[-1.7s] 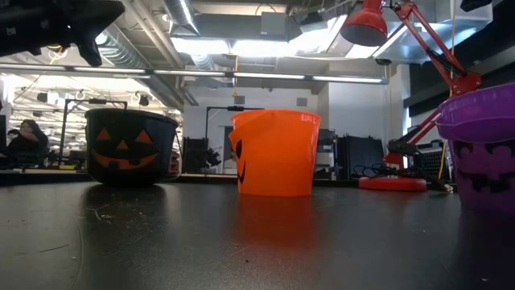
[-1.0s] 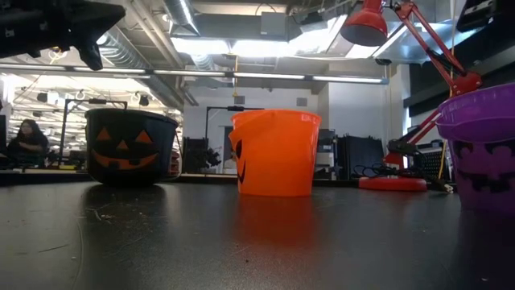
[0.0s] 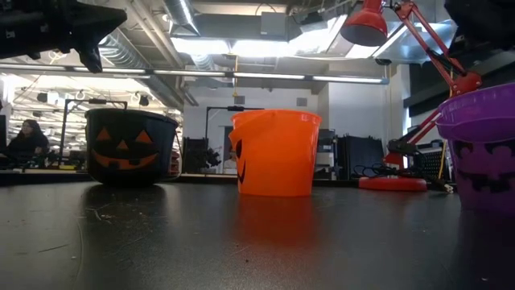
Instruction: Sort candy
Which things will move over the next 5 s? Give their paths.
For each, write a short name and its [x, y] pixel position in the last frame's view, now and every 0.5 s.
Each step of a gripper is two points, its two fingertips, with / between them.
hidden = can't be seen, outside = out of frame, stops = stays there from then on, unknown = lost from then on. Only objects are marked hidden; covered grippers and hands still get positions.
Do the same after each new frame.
right gripper: [447, 1]/[445, 6] [430, 14]/[428, 19] [419, 27]/[418, 31] [405, 57]/[403, 60] [398, 78]/[398, 81] stops

